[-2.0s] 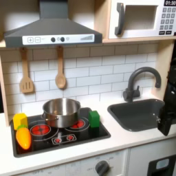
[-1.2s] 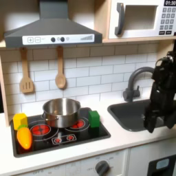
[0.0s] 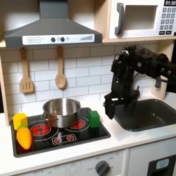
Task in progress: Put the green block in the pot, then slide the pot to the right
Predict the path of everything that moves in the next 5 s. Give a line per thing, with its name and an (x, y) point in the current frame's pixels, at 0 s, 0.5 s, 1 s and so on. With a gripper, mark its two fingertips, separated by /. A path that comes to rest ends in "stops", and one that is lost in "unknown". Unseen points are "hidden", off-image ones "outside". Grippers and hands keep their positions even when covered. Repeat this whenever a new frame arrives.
gripper: (109, 116)/(124, 113) (100, 111)/(114, 108) (96, 108)/(110, 105) (91, 107)/(104, 104) (89, 111)/(102, 108) (87, 116)/(100, 113) (87, 118)/(100, 116) (86, 120)/(99, 118) (86, 122)/(99, 120) (88, 123)/(97, 122) (90, 123)/(97, 122)

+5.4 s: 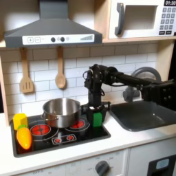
green block: (97, 119) (94, 105) (89, 97) (82, 96) (74, 95) (69, 95) (64, 96) (57, 112) (56, 114) stops
gripper: (91, 121)/(98, 120) (88, 105)/(95, 104) (80, 100)/(87, 99) (72, 97)/(79, 96) (65, 95)/(72, 94) (61, 96)/(67, 95) (56, 96)/(63, 96) (52, 99)/(65, 98) (53, 105)/(66, 104) (55, 112)/(69, 111) (58, 115)/(72, 114)

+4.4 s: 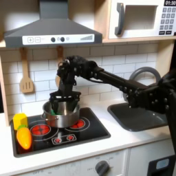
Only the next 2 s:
green block: (56, 116) (56, 115) (62, 116) (67, 116) (72, 117)
silver pot: (62, 113) (63, 113) (68, 114) (74, 115) (78, 115)
gripper: (55, 110)/(68, 109) (58, 115)/(71, 113) (65, 116)/(78, 115) (70, 117)/(84, 115) (75, 116)/(89, 115)

